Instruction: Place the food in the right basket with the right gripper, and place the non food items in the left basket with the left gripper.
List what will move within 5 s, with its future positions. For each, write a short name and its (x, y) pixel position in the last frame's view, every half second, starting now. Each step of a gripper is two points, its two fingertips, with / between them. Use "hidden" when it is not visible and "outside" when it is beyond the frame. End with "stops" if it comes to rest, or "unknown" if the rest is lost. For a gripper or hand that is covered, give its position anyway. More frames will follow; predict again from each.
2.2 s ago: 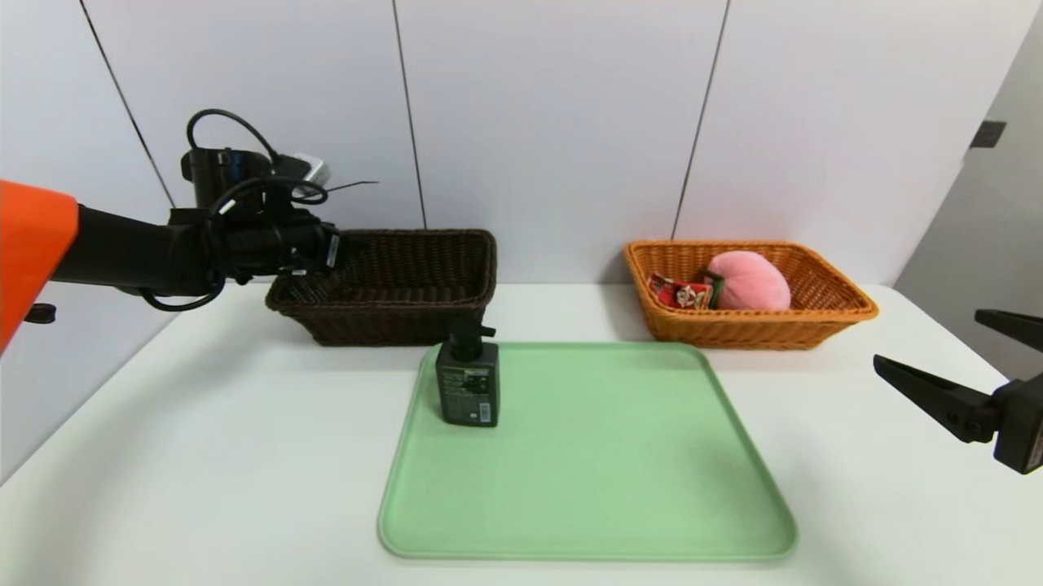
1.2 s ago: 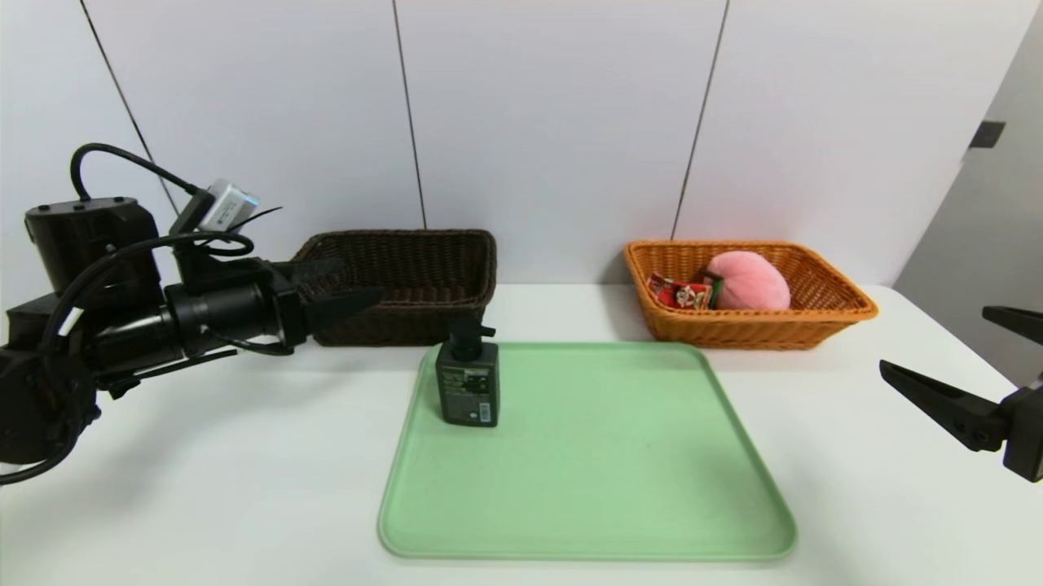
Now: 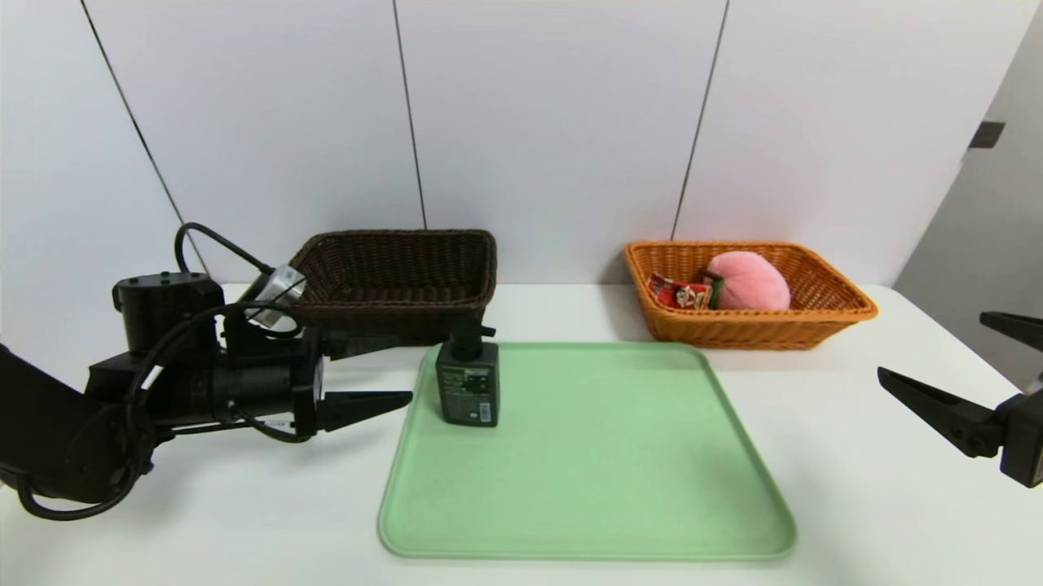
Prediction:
dark pump bottle: (468, 378) (468, 378) (468, 378) (468, 378) (468, 378) (470, 370) (467, 356) (460, 337) (420, 193) (406, 172) (403, 202)
robot's left gripper: (397, 347)/(407, 395) (422, 352)/(436, 396) (436, 349)/(450, 391) (452, 346)/(467, 389) (471, 347)/(487, 393) (475, 352)/(485, 378) (476, 356)/(482, 371) (467, 329)/(472, 345) (430, 189)/(437, 200) (403, 149)/(412, 154) (402, 204)/(411, 211)
robot's right gripper: (883, 377)/(979, 326) (882, 375)/(978, 324) (880, 371)/(976, 320) (874, 367)/(968, 317) (871, 367)/(965, 316) (871, 366)/(965, 316) (870, 369)/(964, 319) stops

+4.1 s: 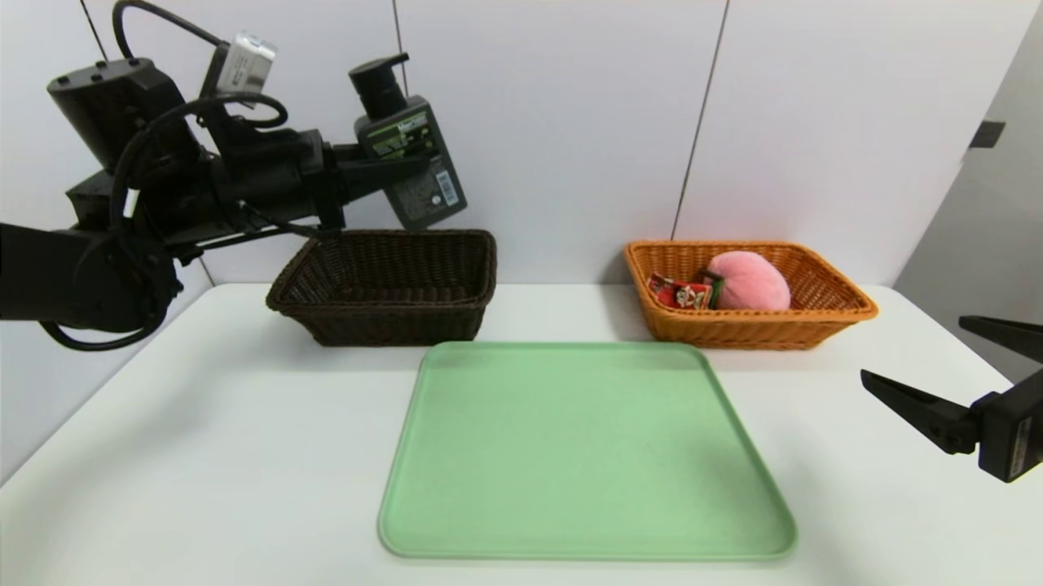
dark pump bottle: (407, 150) (405, 180) (403, 210) (401, 237) (400, 250) (399, 263) stops
robot's left gripper: (415, 153)/(422, 162) (400, 163)/(409, 168) (403, 215)/(413, 223) (398, 221)/(415, 235) (391, 206)/(418, 228) (321, 148)/(369, 162) (239, 171)/(314, 172) (208, 200)/(298, 200) (111, 265)/(222, 263) outside/(120, 408) outside/(105, 501)
robot's right gripper: (867, 379)/(959, 329) (869, 376)/(962, 326) (870, 375)/(963, 325) (868, 377)/(961, 327) (868, 377)/(960, 327) (870, 369)/(963, 320) (894, 340)/(995, 295) (950, 336)/outside (988, 401)/outside (1025, 500)/outside outside

